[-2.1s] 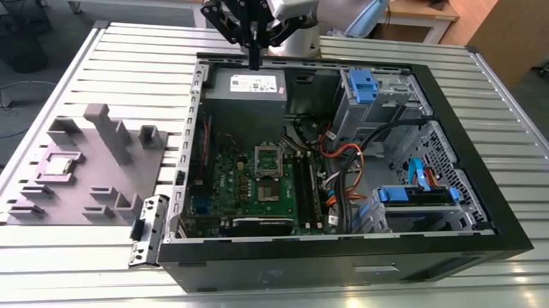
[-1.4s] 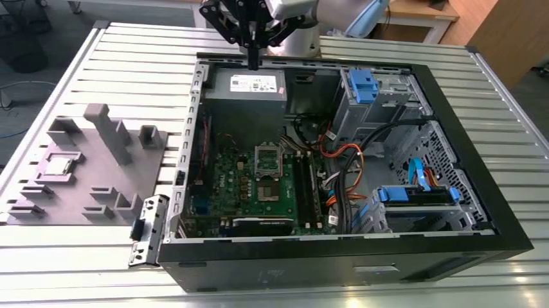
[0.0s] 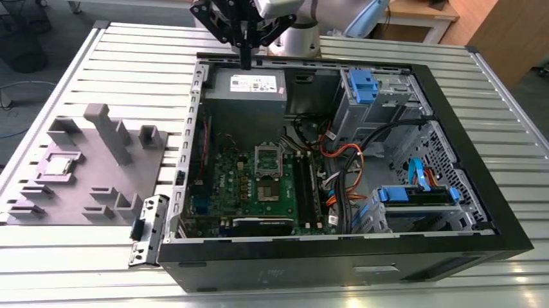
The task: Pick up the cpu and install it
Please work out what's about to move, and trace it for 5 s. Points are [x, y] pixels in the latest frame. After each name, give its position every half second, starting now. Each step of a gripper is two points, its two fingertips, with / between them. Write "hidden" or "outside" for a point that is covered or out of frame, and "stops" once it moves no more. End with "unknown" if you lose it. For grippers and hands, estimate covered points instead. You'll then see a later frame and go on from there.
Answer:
gripper: [248, 71]/[247, 71] [244, 71]/[243, 71] [240, 71]/[239, 71] [225, 70]/[224, 70] [223, 70]/[223, 70] [223, 70]/[223, 70] [223, 70]/[222, 70] [219, 70]/[219, 70] [214, 70]/[214, 70] [209, 70]/[209, 70] [205, 70]/[205, 70]

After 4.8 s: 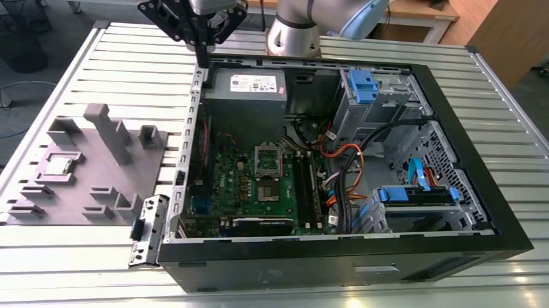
gripper: [207, 70]/[206, 70] [202, 70]/[202, 70] [198, 70]/[197, 70] [192, 70]/[192, 70] [187, 70]/[186, 70] [179, 70]/[178, 70] [177, 70]/[176, 70] [175, 69]/[175, 69] stops

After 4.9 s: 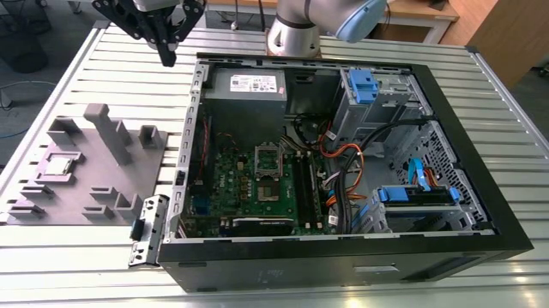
gripper: [172, 69]/[172, 69] [171, 69]/[171, 69] [170, 69]/[170, 69] [170, 69]/[169, 69] [168, 69]/[167, 69] [162, 70]/[162, 70] [154, 72]/[153, 72] [144, 73]/[144, 73] [136, 74]/[135, 74] [129, 74]/[128, 74] [123, 74]/[122, 74]

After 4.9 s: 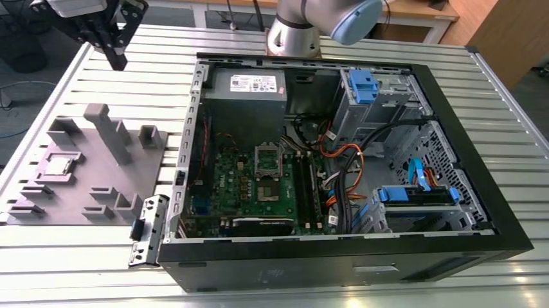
gripper: [124, 74]/[123, 74] [118, 74]/[117, 74] [113, 74]/[113, 74] [108, 74]/[108, 74] [105, 74]/[105, 74] [103, 74]/[103, 74] [102, 74]/[102, 74] stops

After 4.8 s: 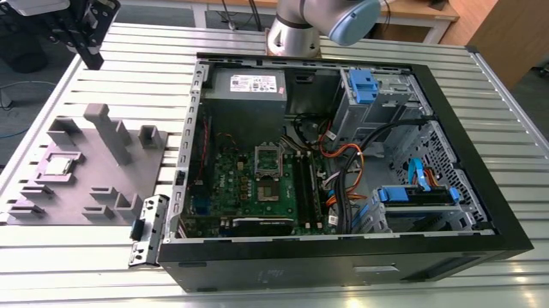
gripper: [100, 74]/[99, 74] [96, 75]/[95, 75] [89, 76]/[89, 76] [83, 77]/[82, 77] [76, 78]/[75, 78] [70, 79]/[69, 79] [64, 80]/[63, 80] [58, 80]/[58, 80] [54, 81]/[54, 80] stops

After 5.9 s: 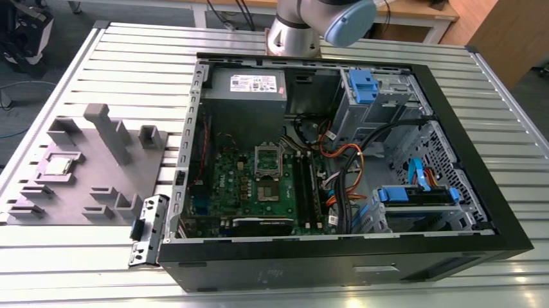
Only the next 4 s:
gripper: [43, 85]/[43, 85] [39, 93]/[38, 93] [36, 100]/[35, 100] [34, 105]/[33, 105] [32, 111]/[32, 111] [32, 115]/[31, 115] [32, 118]/[31, 118] stops

